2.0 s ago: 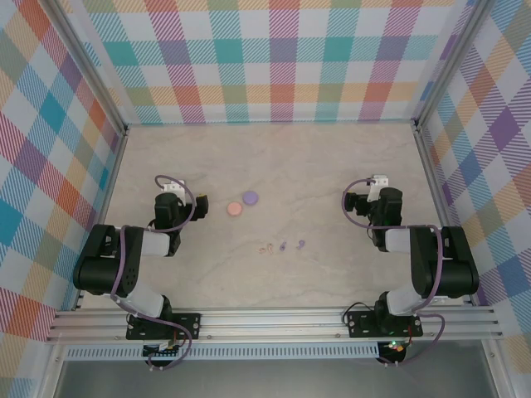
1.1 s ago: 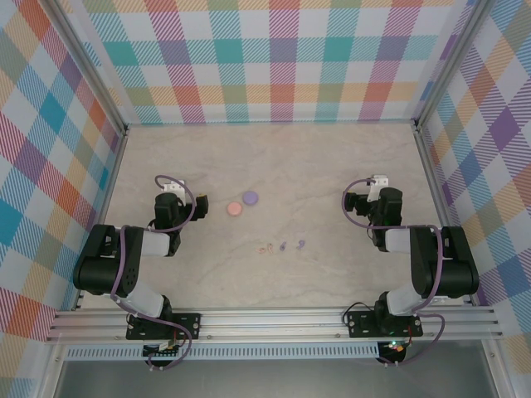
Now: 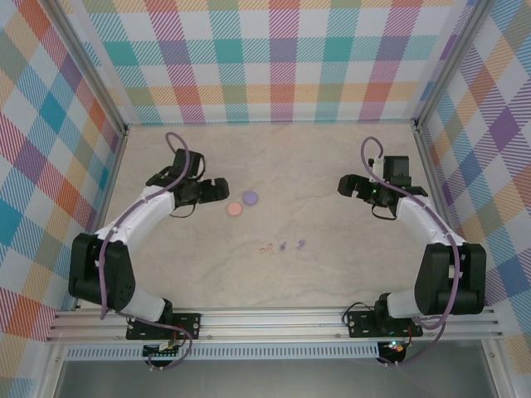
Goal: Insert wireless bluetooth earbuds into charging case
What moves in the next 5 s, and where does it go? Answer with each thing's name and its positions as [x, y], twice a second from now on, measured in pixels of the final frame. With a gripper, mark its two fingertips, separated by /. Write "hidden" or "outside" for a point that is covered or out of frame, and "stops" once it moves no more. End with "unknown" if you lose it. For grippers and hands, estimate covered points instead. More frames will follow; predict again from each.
purple round earbud charging case: [250, 197] [250, 197] [250, 197] [250, 197] [265, 199] [280, 202] [277, 202] stops
robot's left gripper: [198, 194]/[224, 192] [234, 190]/[255, 197] [242, 194]/[260, 201] [247, 197]/[259, 201] [262, 199]/[275, 202] [274, 202]/[291, 205] [268, 197]/[284, 197] [263, 188]/[273, 188] [259, 195]/[266, 194] [260, 201]/[267, 200] [261, 206]/[268, 206]
robot's right gripper: [345, 185]/[370, 191] [344, 187]/[369, 193] [345, 190]/[370, 197] [346, 193]/[371, 200] [345, 195]/[370, 203] [343, 198]/[367, 207] [324, 199]/[347, 206] [293, 203]/[306, 205] [287, 204]/[293, 205] [284, 202]/[289, 202] [284, 201]/[289, 202]

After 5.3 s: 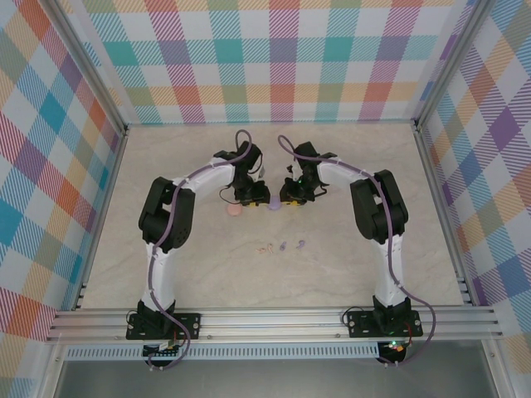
purple round earbud charging case: [274, 203] [274, 203] [274, 203] [273, 204] [273, 204] [273, 204] [276, 202] [278, 196] [278, 199] [282, 189] [286, 197]
robot's left gripper: [259, 204]/[267, 204] [256, 194]/[266, 191] [261, 198]/[270, 195] [263, 203]/[272, 200] [267, 205]/[275, 201] [270, 205]/[277, 202] [271, 203]/[276, 200] [274, 193]/[279, 191] [274, 200]/[278, 198] [276, 192]/[280, 190] [282, 177]/[286, 175]
robot's right gripper: [285, 200]/[290, 201] [286, 195]/[293, 197] [280, 194]/[285, 197] [280, 200]/[285, 202] [279, 201]/[284, 203] [280, 200]/[284, 203] [282, 201]/[288, 204] [292, 191]/[299, 195] [289, 196]/[295, 200] [294, 182]/[302, 189] [294, 174]/[300, 182]

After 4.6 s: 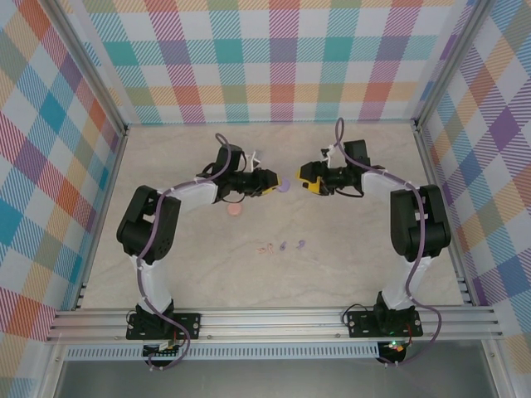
purple round earbud charging case: [283, 185] [287, 200] [295, 224] hidden hidden hidden [293, 221] stops
robot's left gripper: [278, 186]/[282, 183] [283, 178]/[287, 176] [276, 185]/[282, 183] [285, 207]/[299, 213] [285, 222]/[303, 232] [287, 222]/[303, 232] [287, 220]/[298, 224] [281, 215]/[302, 217] [265, 207]/[281, 208] [273, 218]/[284, 218] [280, 215]/[287, 215]
robot's right gripper: [296, 177]/[304, 184] [293, 174]/[299, 182] [299, 185]/[308, 192] [327, 197]/[341, 204] [341, 199]/[355, 207] [339, 199]/[353, 208] [333, 200]/[346, 209] [316, 203]/[329, 210] [313, 207]/[323, 212] [305, 215]/[311, 218] [303, 217]/[308, 219]

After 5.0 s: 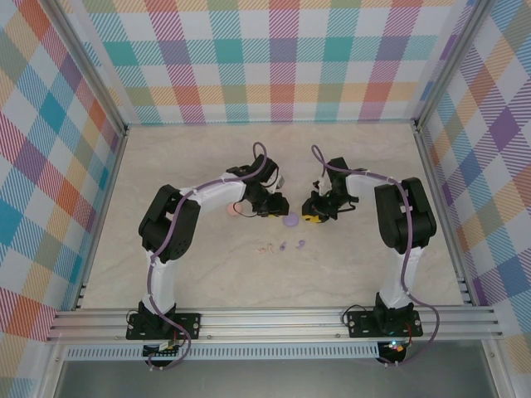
purple round earbud charging case: [290, 220] [290, 220] [291, 220] [291, 219] [289, 217] [285, 215] [281, 214] [276, 213] [271, 214] stops
robot's left gripper: [280, 215]/[287, 215] [280, 219]/[286, 218] [278, 221]/[284, 221] [278, 222]/[284, 221] [278, 222]/[284, 221] [276, 221]/[281, 220] [270, 219]/[274, 218] [265, 217]/[268, 216] [243, 216]/[253, 215] [249, 211]/[261, 209] [265, 201]/[273, 200]
robot's right gripper: [303, 217]/[308, 219] [298, 215]/[305, 219] [292, 215]/[300, 219] [289, 215]/[296, 220] [287, 209]/[295, 215] [284, 208]/[292, 213] [279, 207]/[285, 211] [276, 208]/[281, 210] [275, 208]/[282, 211] [277, 206]/[283, 208] [282, 216]/[286, 217]

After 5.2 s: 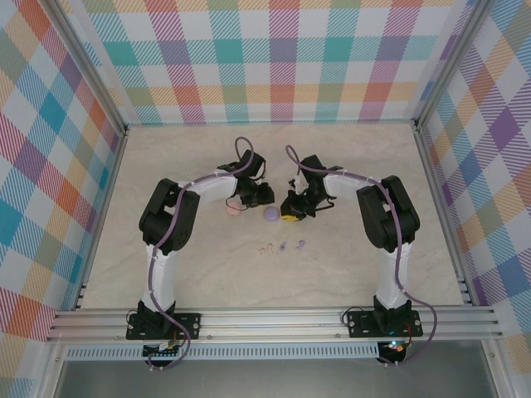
robot's left gripper: [266, 202]/[271, 201] [261, 209]/[266, 209] [253, 216]/[259, 215] [262, 203]/[267, 203] [264, 208]/[268, 208] [259, 214]/[264, 214] [250, 213]/[258, 213] [252, 218]/[264, 216] [254, 220]/[265, 216] [257, 220]/[267, 216] [262, 222]/[269, 219]

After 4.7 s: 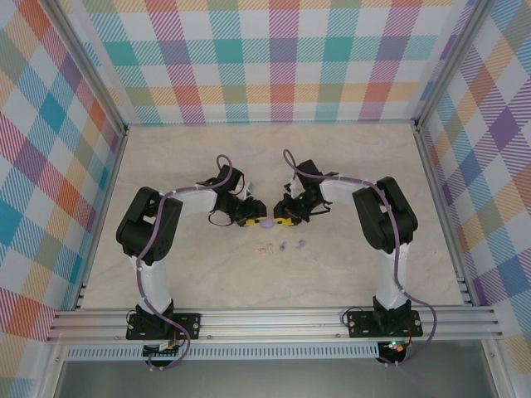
purple round earbud charging case: [266, 222] [266, 222] [267, 222] [273, 196] [278, 176] [282, 172] [283, 174] [282, 173] [283, 170] stops
robot's left gripper: [259, 221]/[268, 217] [263, 221]/[270, 218] [266, 220]/[270, 218] [266, 212]/[271, 210] [277, 166]/[280, 165] [280, 166]/[283, 166] [285, 170]/[287, 170] stops
robot's right gripper: [274, 219]/[280, 221] [274, 219]/[279, 221] [275, 219]/[280, 221] [289, 199]/[296, 203] [291, 175]/[297, 176] [286, 174]/[290, 173] [285, 174]/[287, 173] [286, 173]/[287, 173] [286, 169]/[287, 169] stops

